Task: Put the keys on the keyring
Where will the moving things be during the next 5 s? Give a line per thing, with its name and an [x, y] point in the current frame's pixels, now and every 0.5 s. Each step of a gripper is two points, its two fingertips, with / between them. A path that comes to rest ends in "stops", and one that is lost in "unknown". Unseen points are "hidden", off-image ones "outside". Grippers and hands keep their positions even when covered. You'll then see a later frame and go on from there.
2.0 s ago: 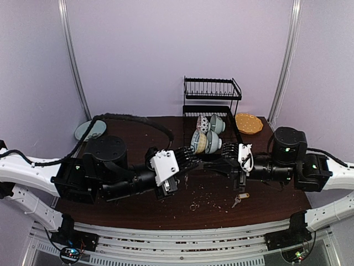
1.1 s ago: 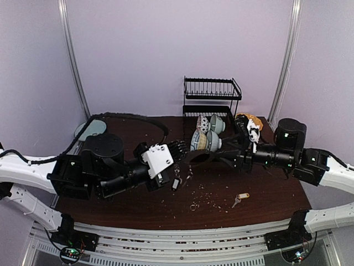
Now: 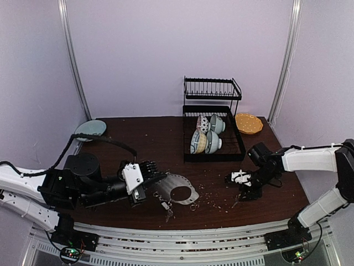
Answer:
metal keyring plate with hanging keys: [177, 189] [176, 188] [178, 186] [178, 186] [178, 185] [175, 184] [173, 181] stops
key with yellow tag: [241, 199] [241, 199] [241, 199] [240, 199] [239, 197] [234, 183] [225, 180] [222, 202] [213, 203] stops
left gripper: [168, 173]/[168, 176] [166, 171]/[166, 173] [166, 171]/[166, 173] [166, 171]/[166, 173] [166, 170]/[166, 172] [164, 168]/[164, 170] [161, 164]/[161, 166] [160, 164]/[160, 166] stops
right gripper: [238, 193]/[240, 200] [238, 194]/[240, 200] [238, 195]/[240, 199] [237, 195]/[239, 198] [237, 194]/[238, 196] [231, 180]/[233, 182] [225, 177]/[227, 178] [218, 198]/[220, 199] [199, 198]/[202, 199] [205, 192]/[210, 196] [207, 195]/[212, 200]

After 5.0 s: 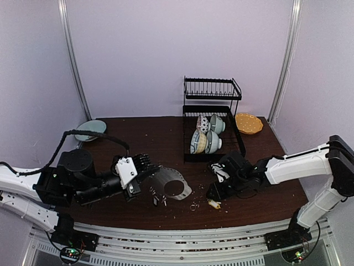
metal keyring plate with hanging keys: [171, 183] [171, 183] [173, 183] [179, 183] [187, 176] [191, 177] [190, 176] [191, 175] [188, 172] [180, 169] [173, 177]
key with yellow tag: [213, 203] [213, 203] [213, 202] [209, 186] [200, 193] [185, 170] [188, 166] [185, 167] [186, 163] [182, 164] [177, 169]
left gripper: [160, 167]/[160, 169] [160, 167]/[160, 169] [161, 167]/[161, 169] [170, 166]/[170, 169] [182, 163]/[183, 165] [183, 161]/[183, 163] [183, 160]/[183, 162] [182, 159]/[183, 161] [182, 156]/[182, 159] [176, 158]/[177, 160] [175, 161]/[175, 164]
right gripper: [207, 196]/[212, 200] [208, 199]/[211, 201] [208, 196]/[210, 199] [207, 179]/[208, 181] [199, 186]/[200, 188] [184, 162]/[185, 165] [187, 158]/[187, 161] [185, 159]/[185, 162] [185, 155]/[186, 157] [182, 156]/[182, 159] [178, 160]/[178, 163]

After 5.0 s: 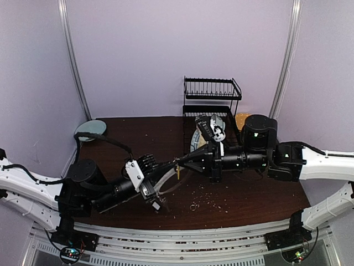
metal keyring plate with hanging keys: [173, 177] [172, 169] [192, 165] [200, 170] [200, 177] [207, 177] [209, 176] [209, 176] [209, 173] [206, 169] [200, 171]
key with yellow tag: [178, 169] [176, 163] [187, 159] [197, 162] [199, 168] [206, 168] [209, 168] [210, 168] [209, 167] [206, 164] [200, 163]
left gripper: [175, 162]/[175, 164] [173, 153]/[174, 155] [183, 148]/[184, 150] [192, 149]/[193, 151] [196, 154]/[197, 156] [204, 155]/[204, 157] [207, 156]/[207, 158] [207, 156]/[208, 158] [206, 154]/[207, 157] [202, 152]/[203, 154] [196, 150]/[197, 152]
right gripper: [177, 161]/[178, 163] [192, 154]/[191, 162] [212, 140]/[210, 150] [221, 134]/[220, 147] [215, 134]/[217, 149] [213, 138]/[215, 153] [210, 148]/[212, 157] [207, 154]/[209, 158] [209, 156]/[211, 159] [215, 159]/[216, 162] [209, 162]/[210, 165]

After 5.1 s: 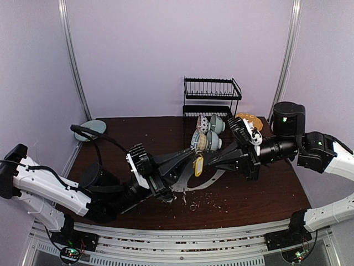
metal keyring plate with hanging keys: [199, 172] [199, 171] [201, 173] [202, 176] [204, 175] [204, 173] [205, 175] [207, 178] stops
key with yellow tag: [199, 163] [200, 162] [201, 165] [202, 168] [202, 168] [199, 166] [201, 168] [202, 171] [202, 173] stops
left gripper: [195, 149]/[196, 151] [195, 147]/[196, 149] [196, 150]/[197, 152] [197, 155]/[197, 157] [197, 155]/[197, 157] [195, 154]/[196, 156] [197, 155]/[197, 157] [198, 159]/[198, 161] [198, 161]/[198, 164] [197, 164]/[198, 166] [196, 164]/[197, 169]
right gripper: [207, 162]/[209, 165] [207, 162]/[208, 164] [209, 163]/[210, 166] [210, 167]/[211, 169] [210, 166]/[211, 168] [209, 165]/[210, 167] [209, 167]/[210, 169] [210, 169]/[211, 171] stops

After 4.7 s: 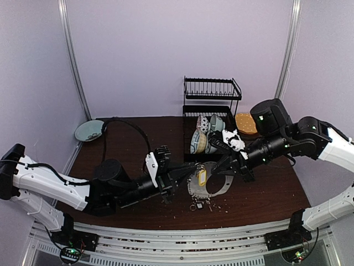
metal keyring plate with hanging keys: [210, 180] [209, 178] [209, 177] [208, 176] [208, 176] [207, 177] [202, 181] [196, 185] [192, 181] [195, 183] [190, 178]
key with yellow tag: [202, 175] [200, 173] [200, 172] [200, 172] [200, 172] [199, 172] [194, 176] [197, 177] [194, 172] stops
left gripper: [197, 165]/[197, 167] [195, 163]/[197, 170] [192, 153]/[201, 176] [199, 154]/[204, 170] [202, 159]/[203, 166] [199, 161]/[199, 164] [194, 165]/[194, 167] [196, 164]/[197, 166] [193, 158]/[194, 160] stops
right gripper: [211, 171]/[212, 173] [210, 169]/[211, 171] [210, 168]/[211, 171] [210, 168]/[211, 170] [210, 168]/[211, 170] [209, 168]/[210, 170] [206, 172]/[207, 174] [205, 176]/[206, 178] [198, 175]/[199, 178] [200, 160]/[202, 175] [200, 163]/[201, 168]

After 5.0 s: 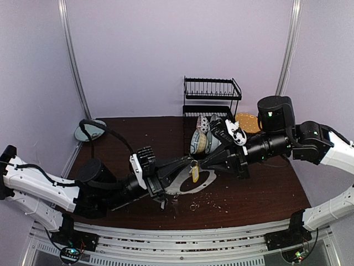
metal keyring plate with hanging keys: [190, 178] [185, 179] [184, 178] [189, 178] [190, 177] [187, 170] [186, 164] [186, 163] [186, 164] [185, 165] [184, 167]
key with yellow tag: [195, 171] [191, 171] [189, 170] [191, 170] [191, 168] [187, 160] [189, 155] [187, 156] [185, 156] [181, 157] [177, 158]
left gripper: [191, 157]/[192, 160] [188, 156]/[189, 158] [187, 155]/[188, 157] [189, 157]/[190, 159] [187, 154]/[188, 156] [184, 148]/[185, 151] [186, 146]/[187, 148] [185, 144]/[187, 146] [184, 144]/[185, 146] [180, 143]/[181, 145] [176, 141]/[178, 144]
right gripper: [200, 163]/[201, 167] [196, 165]/[198, 168] [194, 165]/[195, 168] [198, 159]/[200, 169] [200, 150]/[201, 159] [201, 144]/[199, 152] [190, 153]/[186, 162] [183, 157]/[181, 162] [180, 163]/[179, 167] [192, 150]/[188, 163] [206, 135]/[199, 158]

